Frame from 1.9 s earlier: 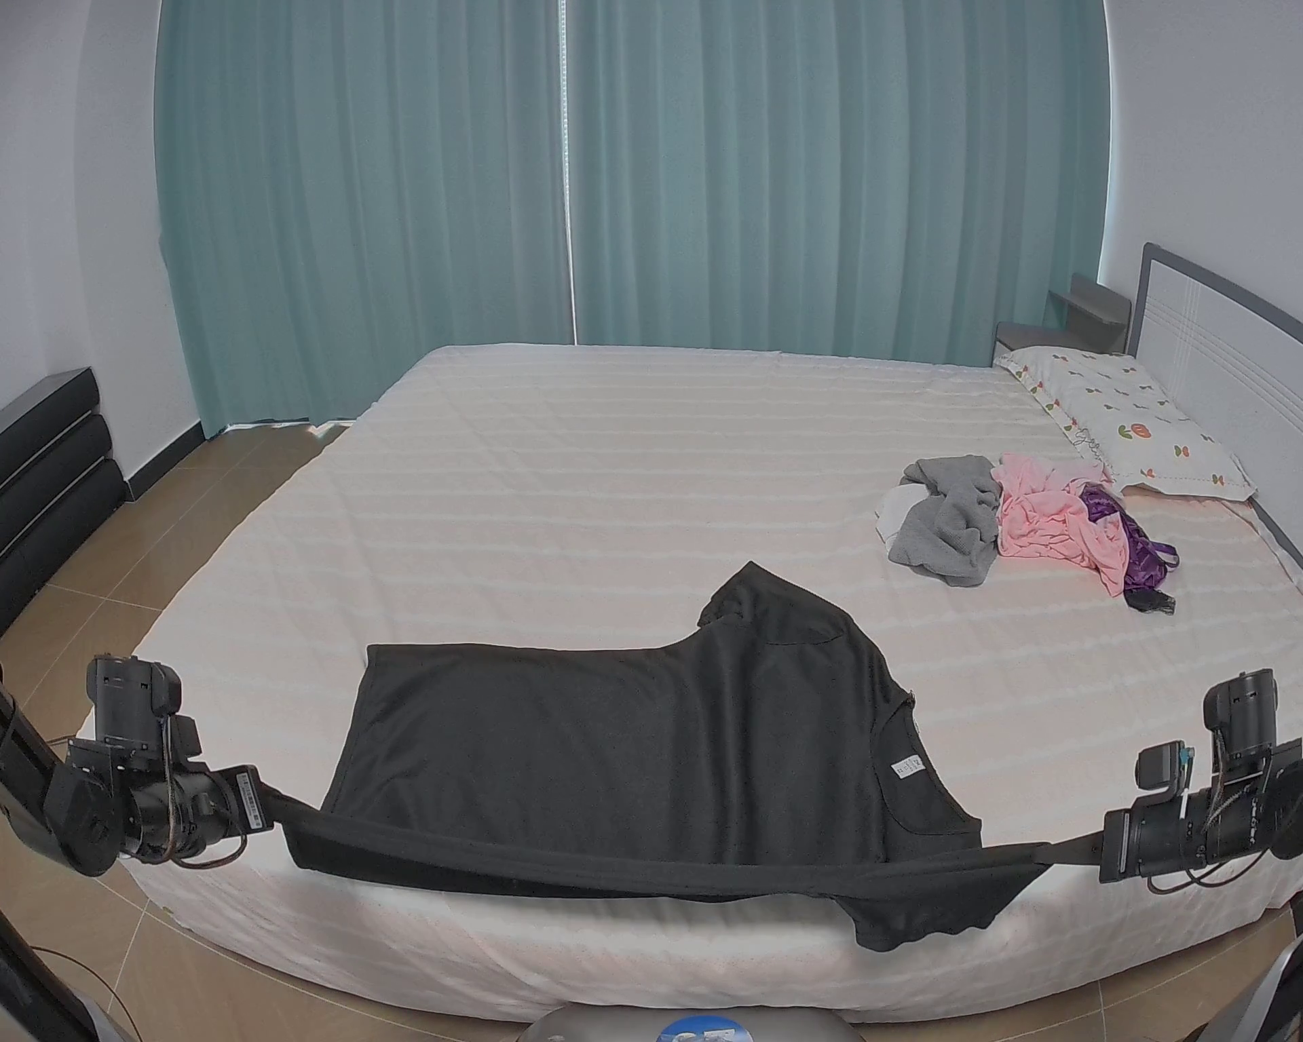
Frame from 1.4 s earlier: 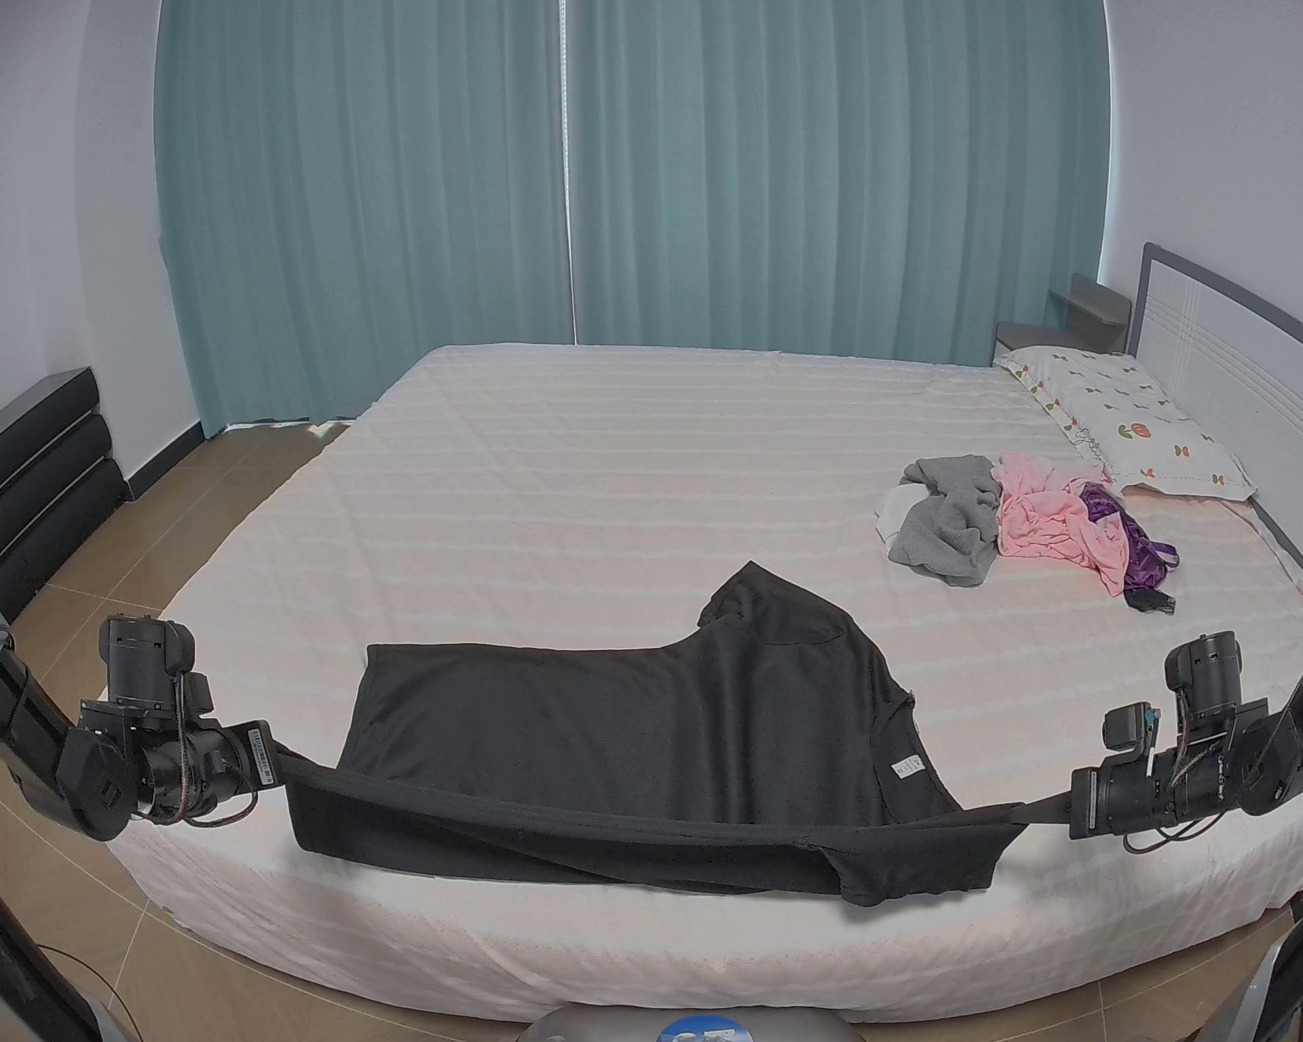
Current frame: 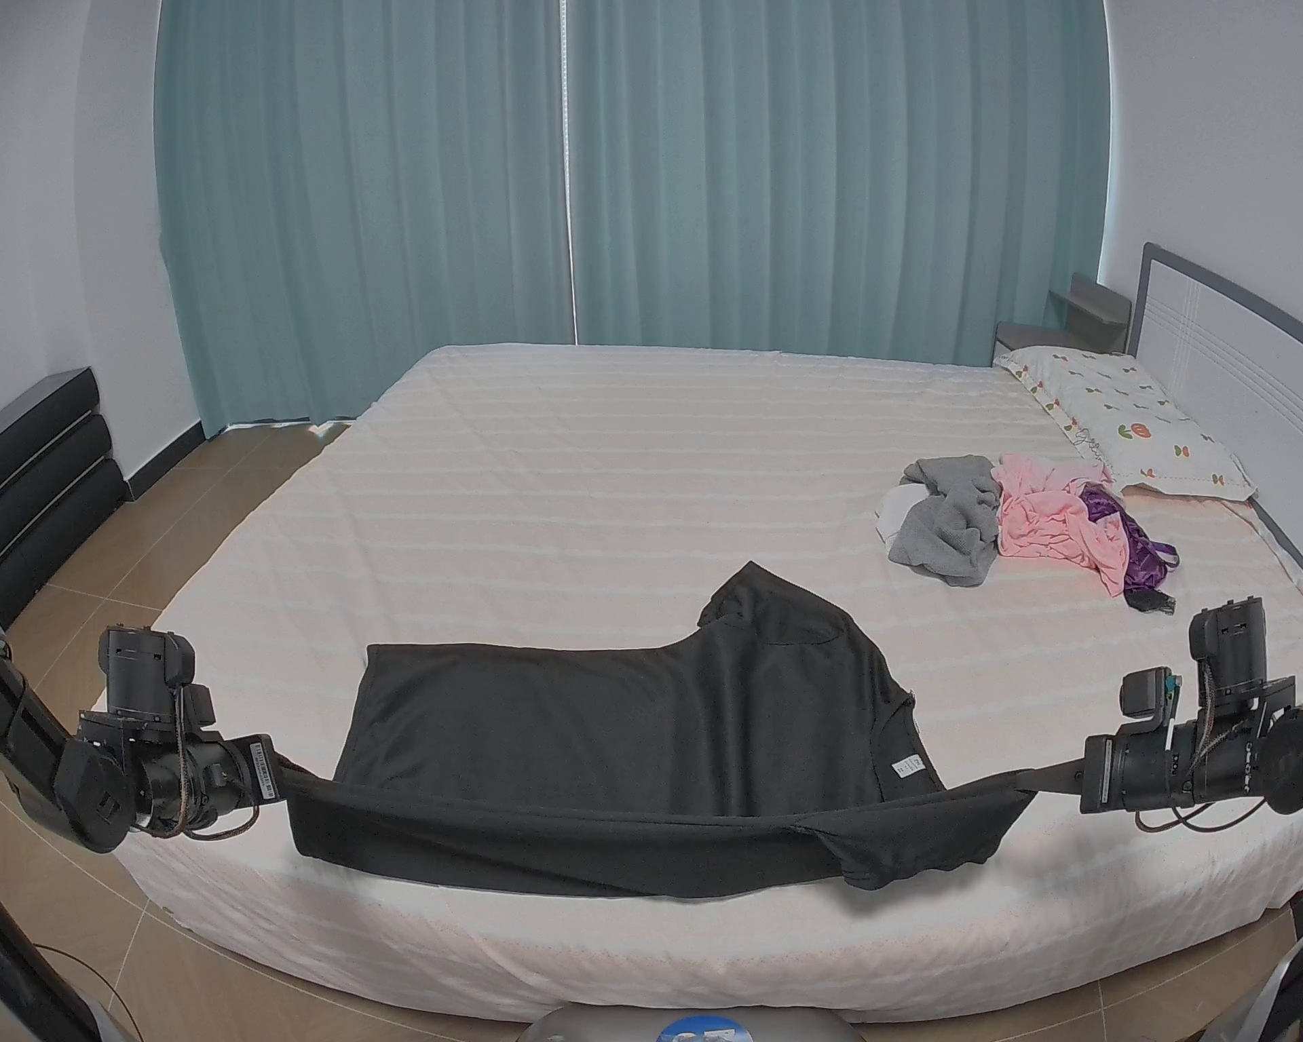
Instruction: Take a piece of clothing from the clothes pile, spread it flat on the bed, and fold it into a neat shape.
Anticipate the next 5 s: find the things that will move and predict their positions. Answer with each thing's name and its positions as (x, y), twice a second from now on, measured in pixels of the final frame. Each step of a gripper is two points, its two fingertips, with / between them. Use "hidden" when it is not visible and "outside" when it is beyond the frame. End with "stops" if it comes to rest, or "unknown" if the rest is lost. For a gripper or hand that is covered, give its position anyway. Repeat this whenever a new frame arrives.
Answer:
robot's left gripper: (266, 768)/(271, 767) (288, 754)/(293, 753) (299, 749)/(304, 748) (308, 745)/(313, 744) (334, 750)/(339, 749) (344, 761)/(359, 758) (298, 749)/(373, 725) (279, 779)/(348, 740) (284, 800)/(346, 751) stops
robot's right gripper: (1021, 781)/(1024, 781) (990, 761)/(993, 762) (987, 746)/(991, 746) (973, 741)/(976, 741) (944, 739)/(946, 740) (928, 747)/(938, 750) (918, 723)/(974, 751) (913, 717)/(959, 778) (919, 754)/(964, 818) (918, 764)/(962, 830) (915, 776)/(959, 840)

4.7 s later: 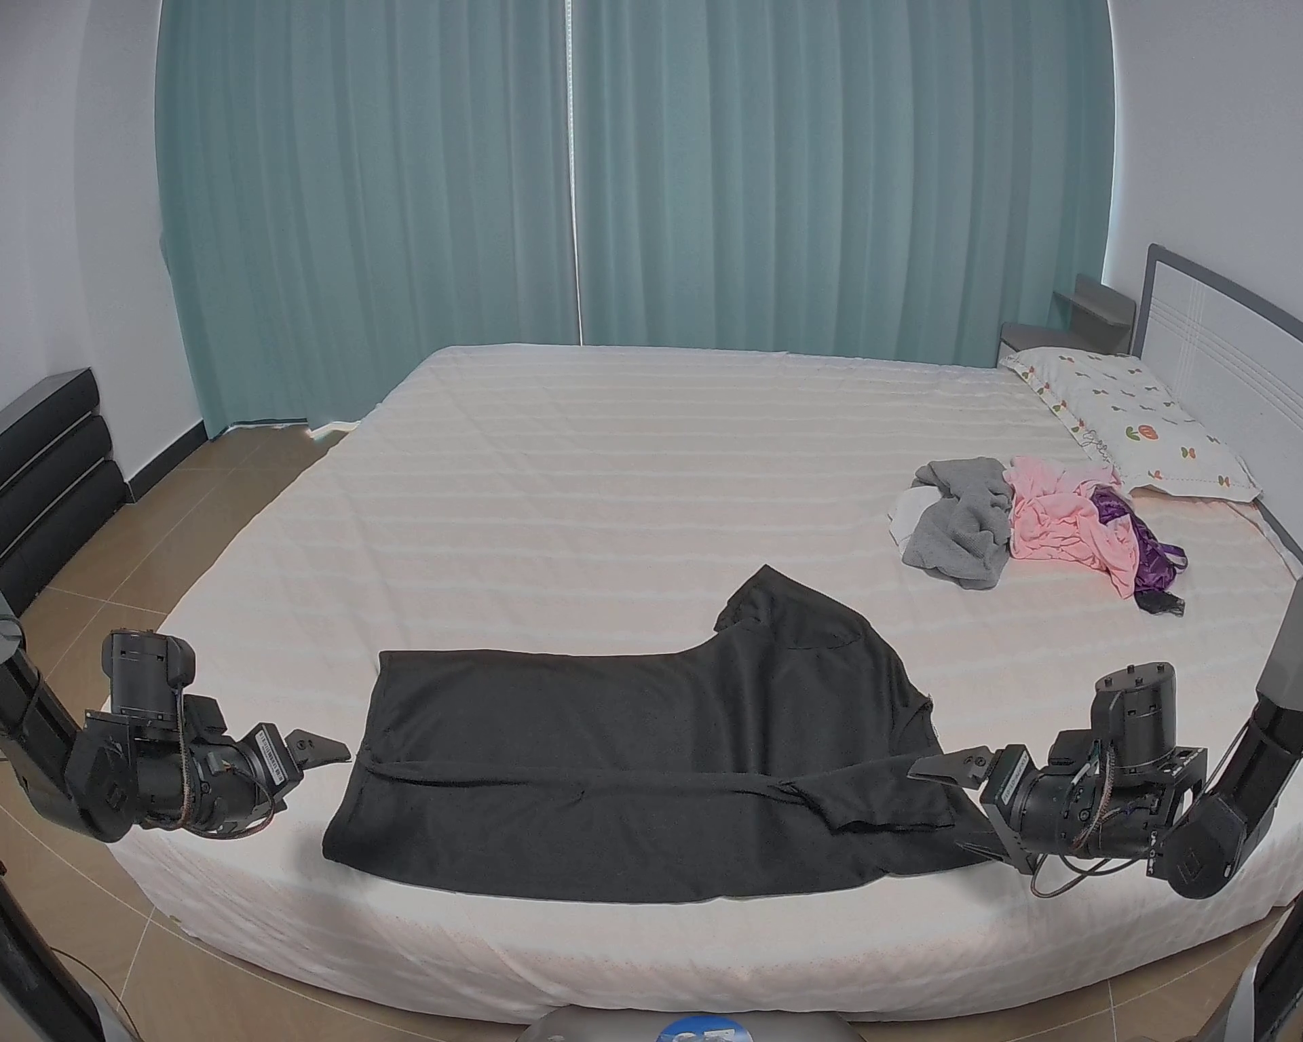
black T-shirt: (668, 763) (685, 766) (702, 769) (713, 771) (701, 773) (688, 772) (688, 757) stops
robot's left gripper: (283, 801)/(345, 753) (282, 802)/(343, 754) (281, 808)/(343, 760) (283, 813)/(345, 765) (287, 814)/(350, 767) (291, 819)/(355, 773) stops
robot's right gripper: (916, 771)/(960, 836) (915, 778)/(960, 842) (915, 778)/(960, 842) (917, 779)/(961, 844) (917, 779)/(961, 844) (912, 790)/(958, 853) (898, 766)/(941, 833) (892, 761)/(934, 829) (895, 763)/(927, 814) (917, 785)/(919, 789) (934, 795)/(936, 799)

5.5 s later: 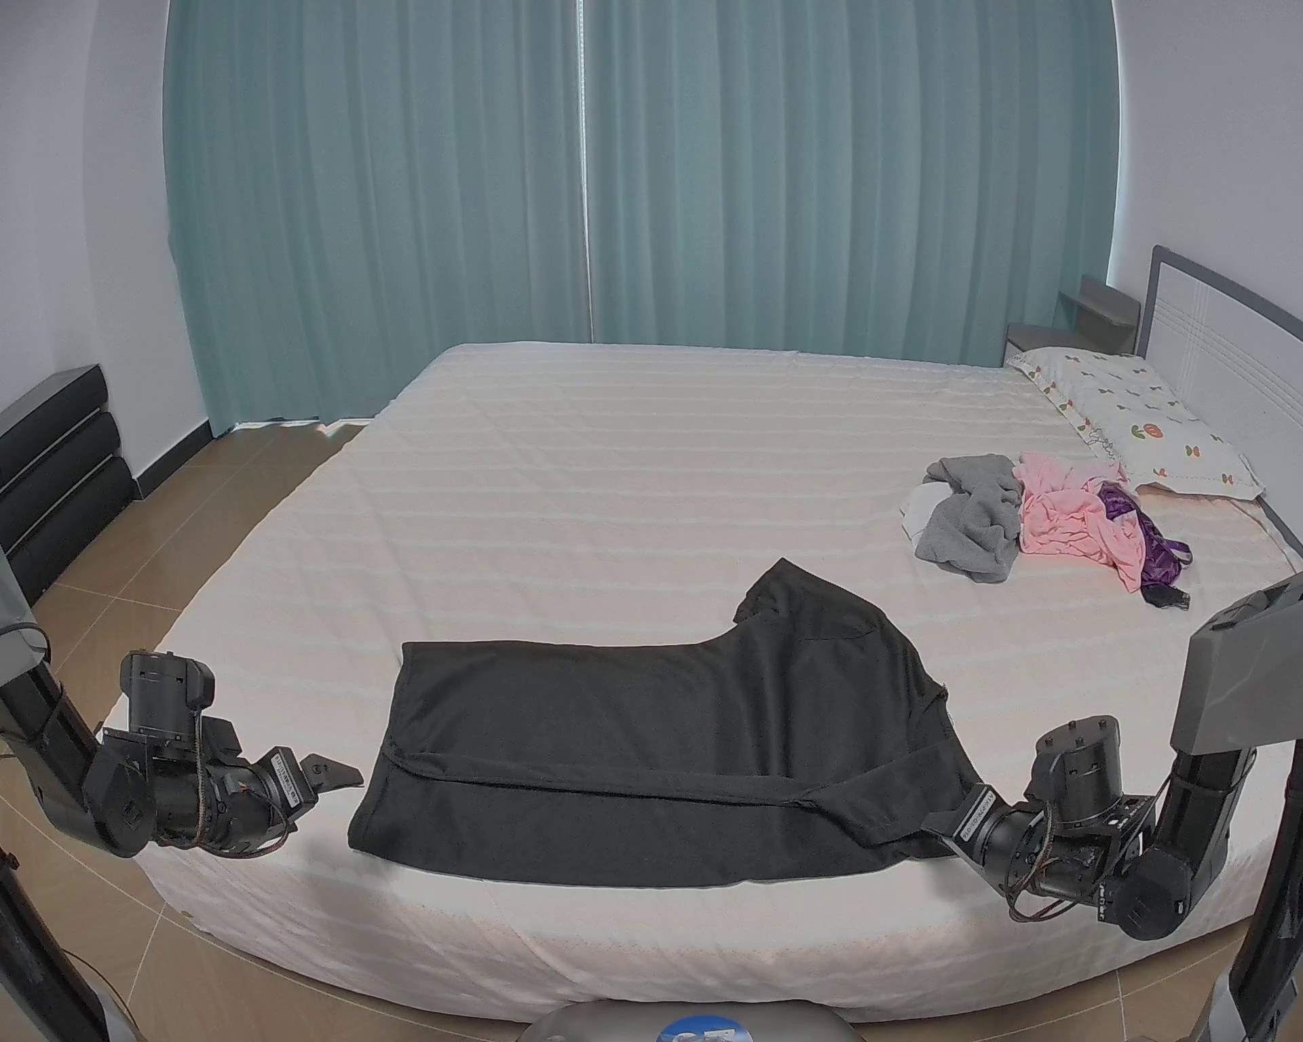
robot's left gripper: (294, 823)/(358, 778) (294, 821)/(358, 775) (294, 816)/(356, 767) (297, 776)/(357, 725) (329, 734)/(392, 685) (345, 729)/(409, 682) (354, 735)/(418, 690) (355, 778)/(424, 736) (367, 779)/(431, 743) (388, 763)/(392, 761) (378, 756)/(382, 753)
robot's right gripper: (930, 822)/(944, 835) (957, 742)/(1005, 802) (958, 739)/(1004, 800) (942, 745)/(987, 802) (941, 726)/(988, 778) (937, 713)/(983, 765) (938, 722)/(985, 772) (940, 726)/(986, 776) (941, 732)/(987, 781) (940, 732)/(989, 776) (931, 731)/(979, 762)

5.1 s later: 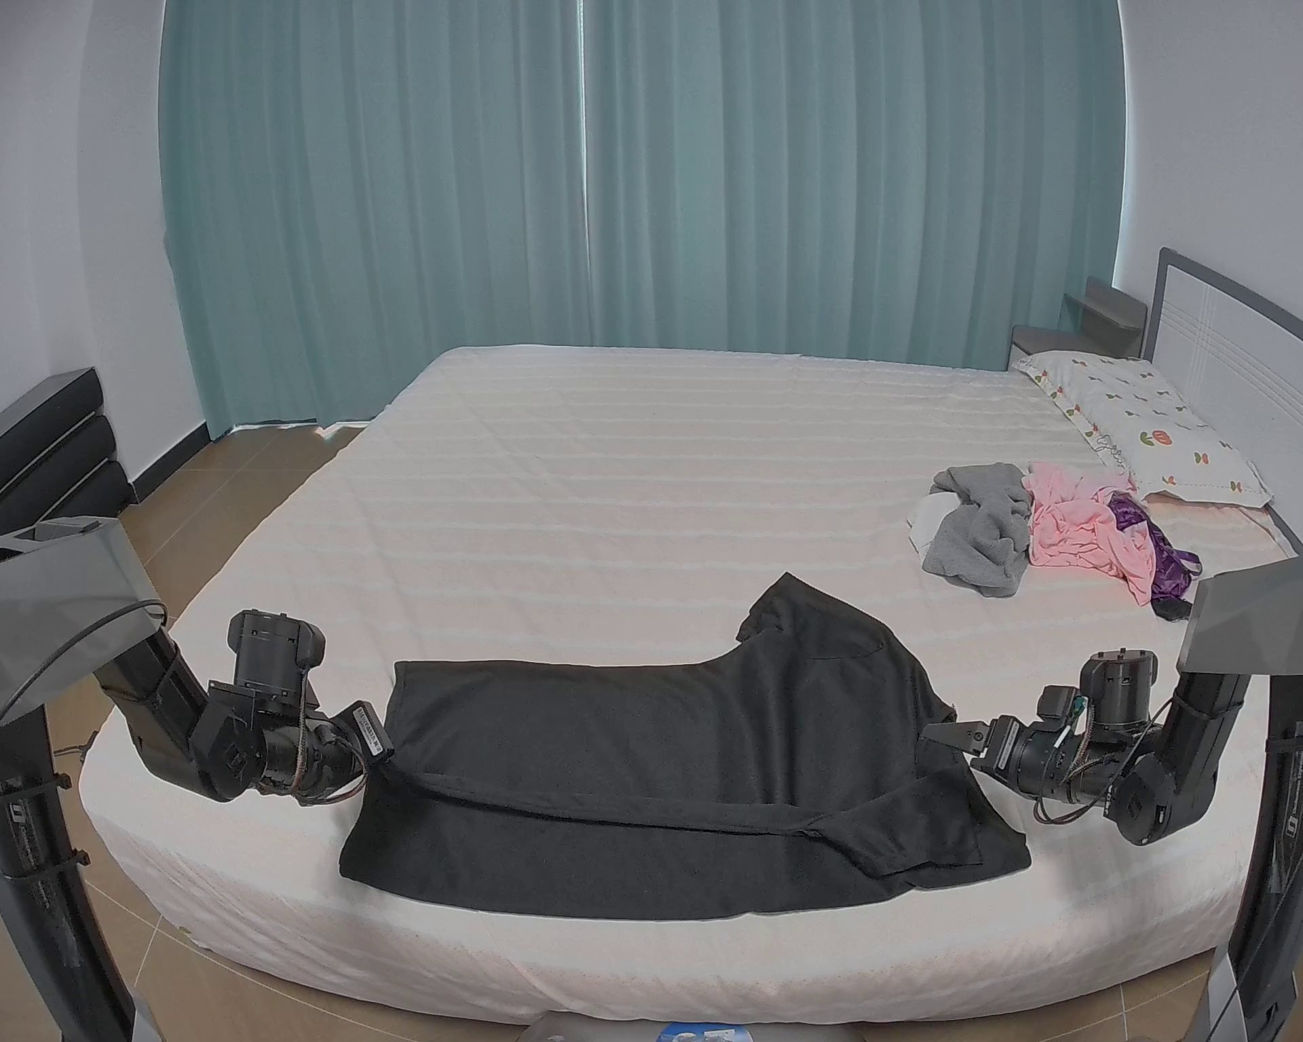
robot's left gripper: (378, 755)/(382, 752) (378, 754)/(382, 752) (374, 759)/(379, 756) (347, 758)/(352, 755) (324, 769)/(329, 766) (312, 781)/(316, 778) (299, 798)/(304, 796) (288, 806)/(293, 803) (291, 811)/(296, 809) (316, 794)/(320, 791) (345, 791)/(349, 789)
robot's right gripper: (927, 733)/(973, 763) (918, 750)/(966, 774) (948, 772)/(951, 773) (978, 765)/(981, 766) (1005, 779)/(1007, 780) (1026, 772)/(1028, 773) (1037, 783)/(1039, 784) (1059, 787)/(1061, 788) (1072, 791)/(1074, 792) (1033, 783)/(1035, 784) (996, 775)/(998, 776)

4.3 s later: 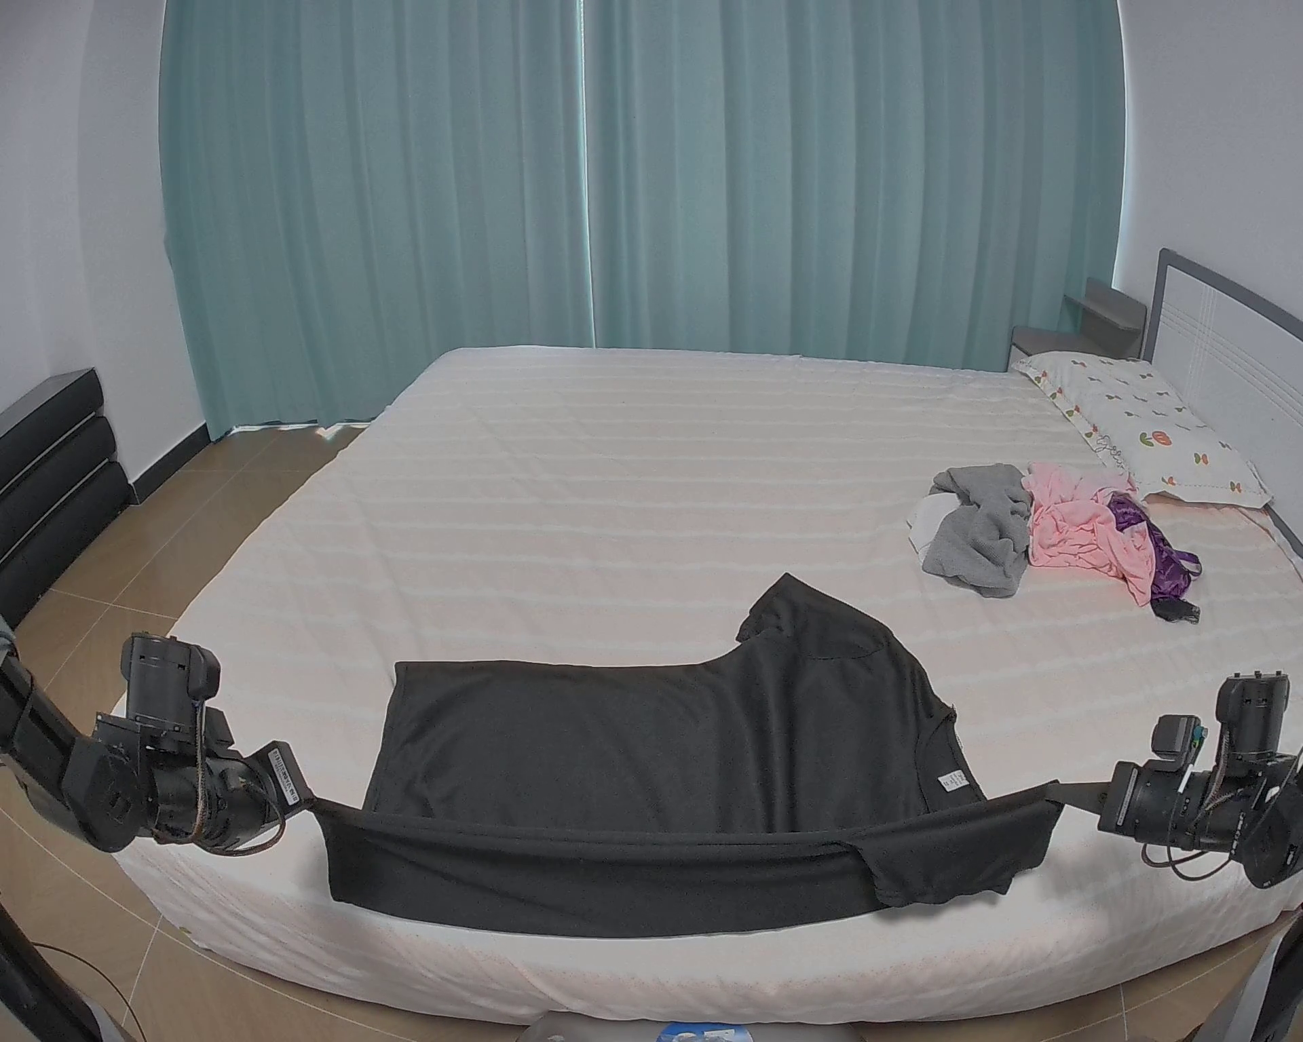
robot's left gripper: (304, 799)/(309, 796) (334, 789)/(339, 786) (353, 800)/(358, 797) (321, 820)/(391, 781) (289, 795)/(355, 740) (279, 784)/(344, 725) (280, 787)/(345, 728) (309, 728)/(371, 668) (365, 655)/(420, 600) (378, 685)/(432, 635) (400, 672)/(403, 669)
robot's right gripper: (1051, 792)/(1054, 793) (1007, 774)/(1010, 775) (987, 781)/(990, 782) (965, 769)/(1009, 788) (990, 720)/(1032, 757) (990, 723)/(1032, 760) (989, 724)/(1031, 761) (983, 724)/(1025, 760) (978, 720)/(1017, 759) (975, 735)/(1013, 776) (973, 739)/(1011, 779)

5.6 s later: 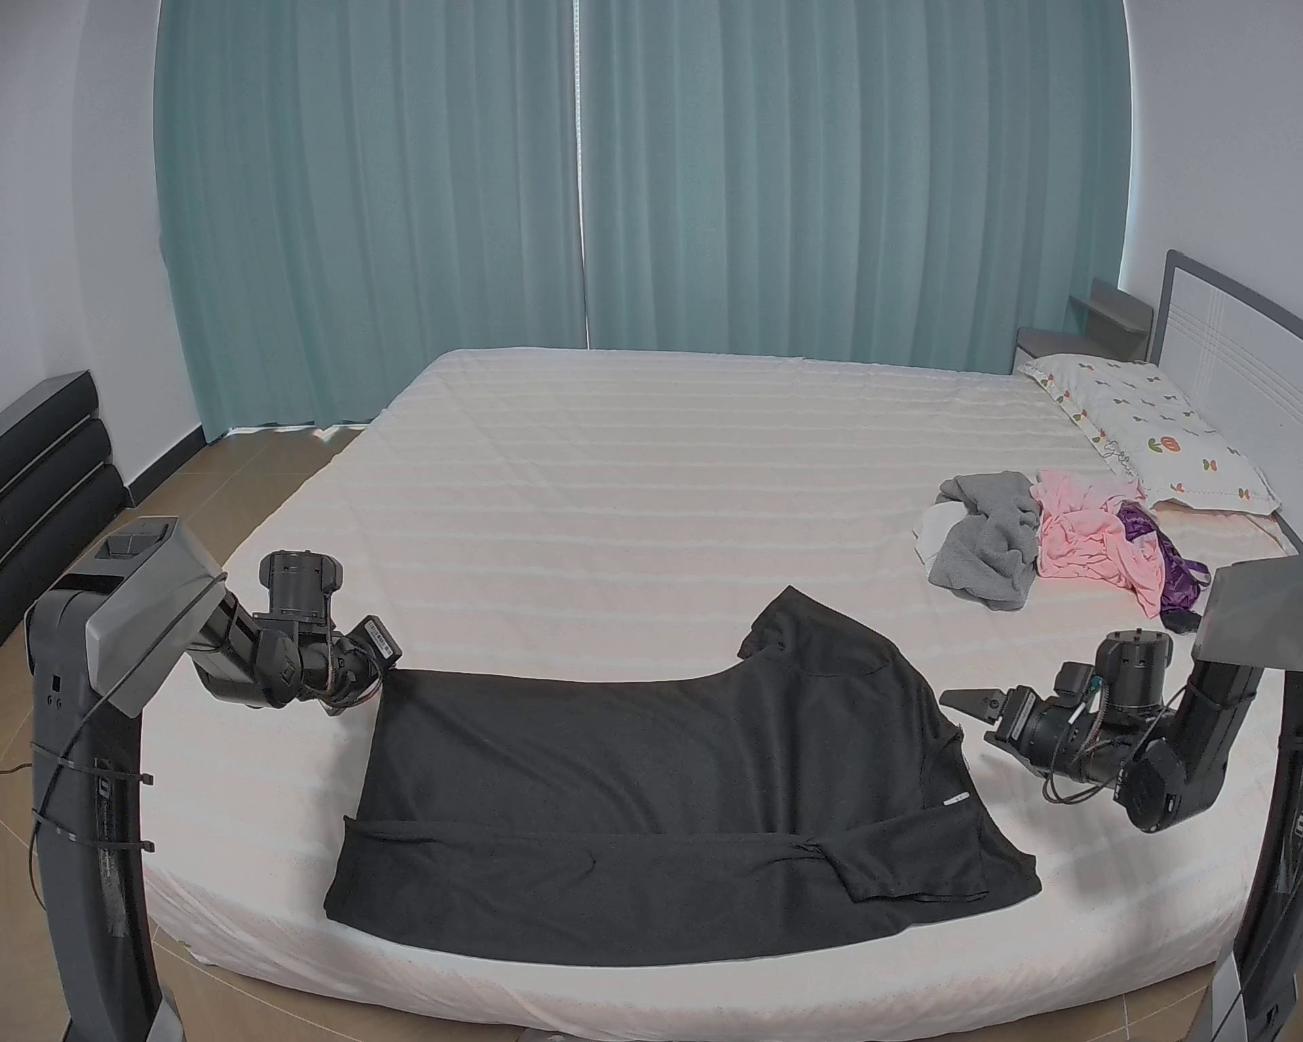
robot's left gripper: (387, 665)/(390, 662) (390, 660)/(393, 657) (391, 664)/(394, 661) (390, 663)/(393, 660) (390, 659)/(393, 656) (385, 648)/(388, 645) (379, 641)/(382, 638) (364, 644)/(367, 641) (366, 632)/(369, 629) (364, 657)/(367, 654) (346, 681)/(349, 677)
robot's right gripper: (944, 700)/(987, 737) (886, 623)/(937, 664) (850, 609)/(906, 646) (847, 624)/(902, 659) (878, 645)/(882, 647) (901, 631)/(904, 634) (915, 609)/(918, 612) (932, 613)/(935, 616) (936, 607)/(939, 610) (934, 638)/(937, 641) (965, 664)/(968, 668)

